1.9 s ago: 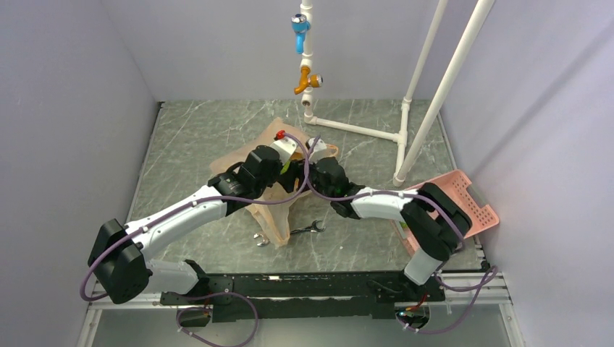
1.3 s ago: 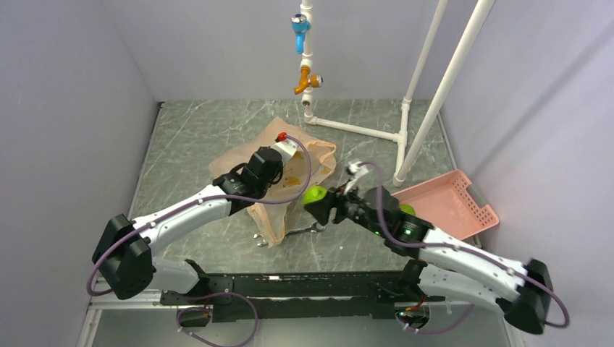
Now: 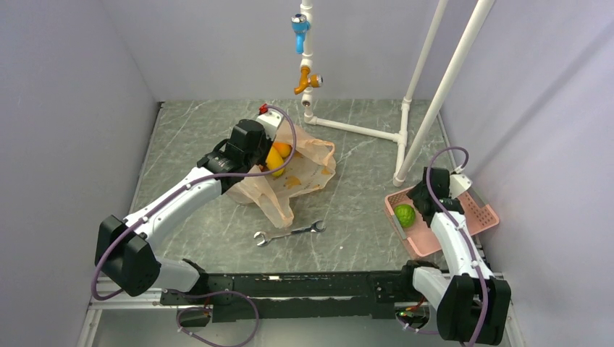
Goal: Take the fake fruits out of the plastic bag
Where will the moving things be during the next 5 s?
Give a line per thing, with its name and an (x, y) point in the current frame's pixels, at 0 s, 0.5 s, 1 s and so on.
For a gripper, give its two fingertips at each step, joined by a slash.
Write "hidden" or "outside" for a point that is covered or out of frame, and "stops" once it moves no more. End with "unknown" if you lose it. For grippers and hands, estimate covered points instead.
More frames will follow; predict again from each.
yellow mango: (274, 161) (274, 161) (274, 161) (274, 161) (275, 162) (276, 164) hidden (281, 169) (281, 170) (284, 176) (306, 176)
robot's left gripper: (264, 147)/(264, 147) (262, 146)/(262, 146) (261, 145)/(261, 145) (260, 145)/(260, 145) (263, 149)/(263, 149) (266, 150)/(266, 150) (275, 157)/(275, 157) stops
robot's right gripper: (417, 196)/(431, 211) (415, 196)/(429, 211) (413, 194)/(430, 214) (393, 175)/(416, 189) (318, 186)/(337, 181) (275, 180)/(290, 174) (271, 172)/(290, 169) (268, 162)/(286, 162) (267, 163)/(280, 162) (273, 173)/(286, 172) (301, 181)/(313, 179)

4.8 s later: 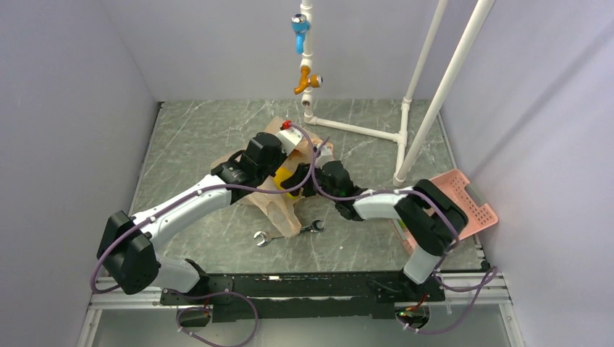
yellow mango: (286, 180) (336, 171) (398, 174) hidden hidden hidden (439, 195) stops
robot's right gripper: (282, 183)/(295, 181) (333, 173)/(347, 173) (423, 185)/(435, 201) (441, 191)/(449, 207) (437, 183)/(445, 198) (434, 176)/(447, 199) (401, 152)/(423, 169) (327, 173)/(351, 170) (287, 189)/(308, 183) (276, 164)/(299, 167) (280, 144)/(300, 151)

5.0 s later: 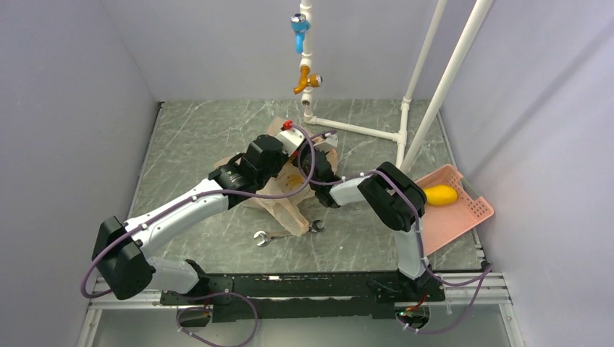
translucent peach plastic bag: (279, 174) (282, 172) (284, 169) (286, 166) (285, 167) (285, 169) (301, 178) (298, 176) (302, 179) (304, 180) (307, 181)
red apple: (295, 156) (294, 158) (294, 158) hidden hidden (312, 166) (335, 174) (317, 183) (324, 192) stops
orange mango: hidden hidden hidden hidden hidden hidden (302, 167) (311, 166) stops
robot's left gripper: (276, 152)/(276, 152) (276, 153)/(276, 153) (276, 153)/(276, 153) (276, 153)/(276, 153) (275, 152)/(275, 152) (276, 155)/(276, 155) (279, 156)/(279, 156) (278, 156)/(278, 156) (279, 157)/(279, 157) (280, 159)/(285, 164) (277, 165)/(302, 180)
robot's right gripper: (281, 142)/(301, 149) (282, 148)/(301, 157) (285, 148)/(302, 157) (286, 144)/(298, 151) (294, 152)/(305, 156) (305, 168)/(317, 169) (338, 174)/(350, 174) (311, 185)/(323, 184) (319, 199)/(336, 198) (315, 197)/(338, 195) (315, 195)/(337, 193)

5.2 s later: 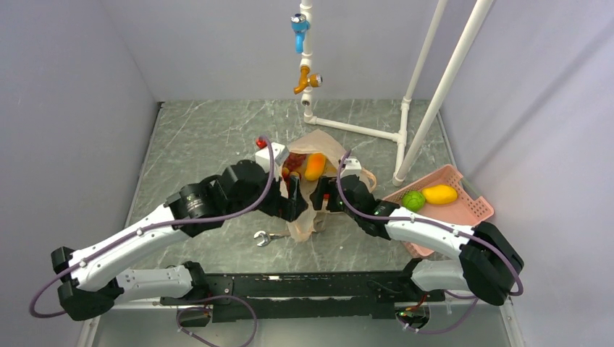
red apple: (326, 197) (327, 195) (328, 193) hidden hidden hidden (337, 190) (385, 191) hidden hidden hidden
robot's left gripper: (281, 193)/(308, 204) (275, 221)/(305, 223) (293, 226)/(296, 226) (291, 243)/(291, 243) (287, 238)/(287, 238) (287, 239)/(287, 239) (285, 236)/(285, 236) stops
robot's right gripper: (311, 196)/(333, 194) (316, 191)/(339, 191) (319, 184)/(342, 185) (313, 181)/(336, 181) (321, 182)/(334, 181) (317, 181)/(323, 180) (337, 187)/(344, 185) (398, 188)/(406, 192) (433, 202)/(439, 209) (426, 202)/(433, 210) (416, 196)/(434, 214)

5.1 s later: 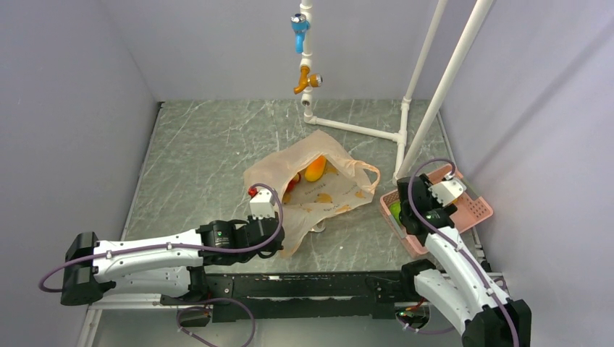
orange mango: (315, 168) (315, 168) (315, 168) (315, 168) (315, 168) hidden hidden hidden (304, 184) (336, 188) (382, 180)
robot's right gripper: (417, 192)/(435, 212) (403, 174)/(426, 192) (347, 196)/(367, 190) (306, 198)/(325, 193) (307, 172)/(330, 175) (300, 165)/(321, 168) (304, 164)/(323, 167) (306, 167)/(321, 168) (300, 188)/(313, 188) (327, 205)/(338, 199) (370, 188)/(387, 193)

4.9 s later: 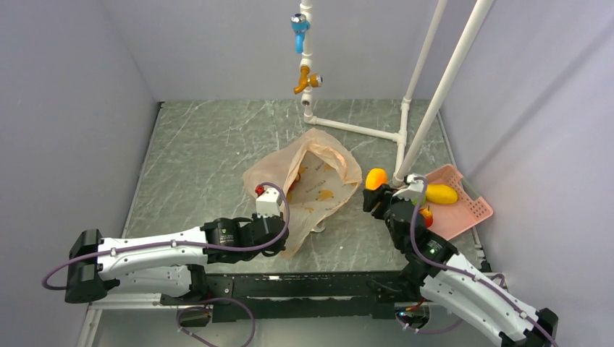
orange mango: (376, 181) (427, 175) hidden hidden (448, 210) stops
robot's right gripper: (366, 190)/(382, 193) (407, 179)/(421, 191) (434, 182)/(442, 199) (436, 192)/(442, 209) (431, 184)/(441, 210) (389, 161)/(412, 181) (322, 187)/(341, 181) (301, 188)/(312, 186) (293, 176)/(305, 174) (288, 177)/(301, 175) (289, 176)/(293, 175)

